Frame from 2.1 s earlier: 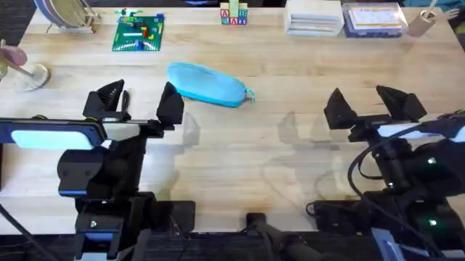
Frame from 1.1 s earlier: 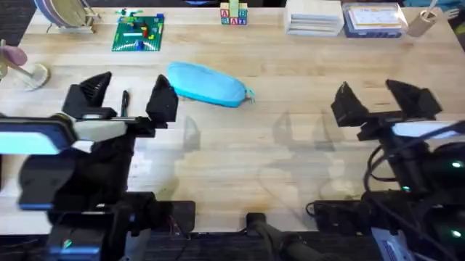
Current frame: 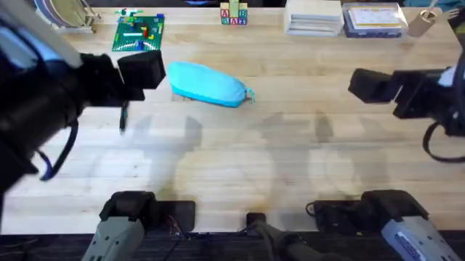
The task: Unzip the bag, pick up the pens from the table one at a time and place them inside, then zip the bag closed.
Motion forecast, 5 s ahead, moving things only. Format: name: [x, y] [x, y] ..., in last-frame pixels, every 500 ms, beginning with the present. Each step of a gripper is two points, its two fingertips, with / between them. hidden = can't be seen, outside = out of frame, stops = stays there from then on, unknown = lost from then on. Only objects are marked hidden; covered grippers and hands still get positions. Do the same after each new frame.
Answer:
robot's left gripper: [94, 56]/[147, 55] [108, 50]/[156, 50] [122, 55]/[166, 54] [127, 60]/[168, 59] [127, 59]/[168, 58] [127, 60]/[168, 59] [142, 59]/[180, 72] [146, 63]/[180, 83] [153, 61]/[178, 89] [157, 55]/[174, 87] [158, 49]/[161, 80]
robot's right gripper: [359, 70]/[404, 70] [353, 63]/[397, 64] [344, 68]/[385, 69] stops

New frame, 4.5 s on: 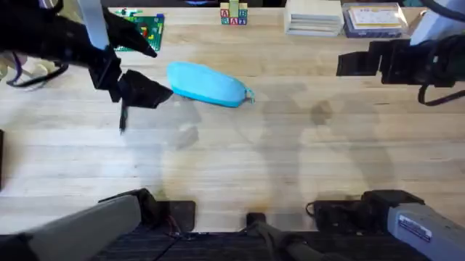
robot's left gripper: [157, 55]/[174, 87] [158, 49]/[161, 80] [145, 33]/[150, 68] [145, 32]/[151, 67] [155, 32]/[159, 65] [165, 44]/[166, 74] [174, 52]/[174, 80] [175, 51]/[175, 79] [179, 56]/[178, 83] [179, 56]/[178, 83] [178, 69]/[178, 69]

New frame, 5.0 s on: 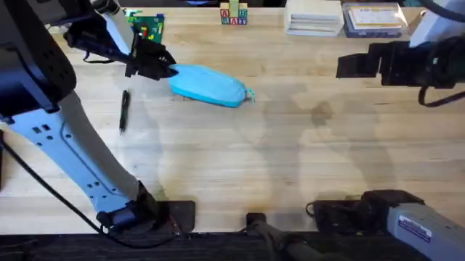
robot's right gripper: [343, 70]/[384, 71] [343, 70]/[384, 71] [323, 76]/[356, 66] [315, 84]/[342, 59] [303, 91]/[320, 67] [298, 98]/[312, 74] [288, 95]/[300, 69] [280, 95]/[290, 70] [272, 98]/[280, 76] [262, 106]/[267, 82] [258, 104]/[263, 80]

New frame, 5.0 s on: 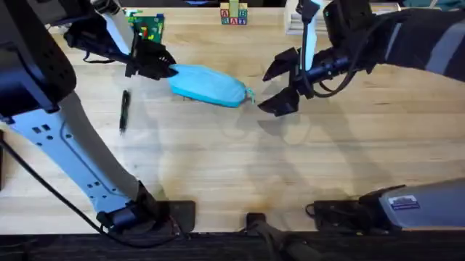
robot's right gripper: [258, 104]/[263, 80] [255, 106]/[260, 83] [251, 103]/[256, 81] [247, 105]/[252, 83] [244, 105]/[249, 85] [242, 101]/[247, 83] [243, 99]/[247, 84] [244, 97]/[247, 86] [246, 91]/[246, 91] [246, 91]/[246, 91] [248, 80]/[248, 80]

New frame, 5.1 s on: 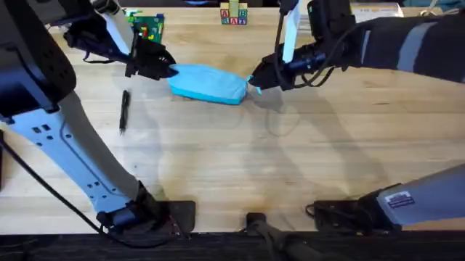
robot's right gripper: [249, 79]/[249, 78] [245, 72]/[245, 72] [234, 70]/[234, 70] [225, 68]/[225, 68] [211, 66]/[211, 66] [200, 63]/[200, 63] [194, 63]/[194, 63] [180, 62]/[180, 62] [173, 61]/[174, 61] [162, 73]/[174, 44] [163, 73]/[176, 46]

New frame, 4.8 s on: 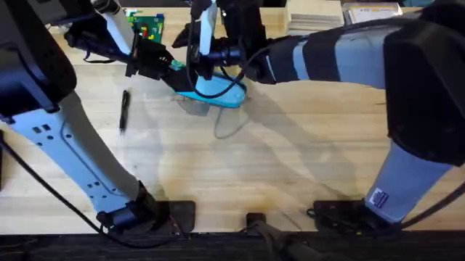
robot's left gripper: [179, 69]/[179, 69] [179, 69]/[179, 69] [179, 69]/[179, 69] [179, 55]/[178, 83] [179, 55]/[178, 82] [172, 40]/[171, 68] [170, 37]/[168, 64] [165, 36]/[170, 54] [158, 35]/[171, 37] [154, 44]/[169, 38] [145, 55]/[166, 50]
robot's right gripper: [160, 73]/[172, 45] [175, 68]/[190, 44] [204, 57]/[222, 38] [218, 43]/[239, 23] [226, 44]/[248, 22] [228, 42]/[250, 20] stops

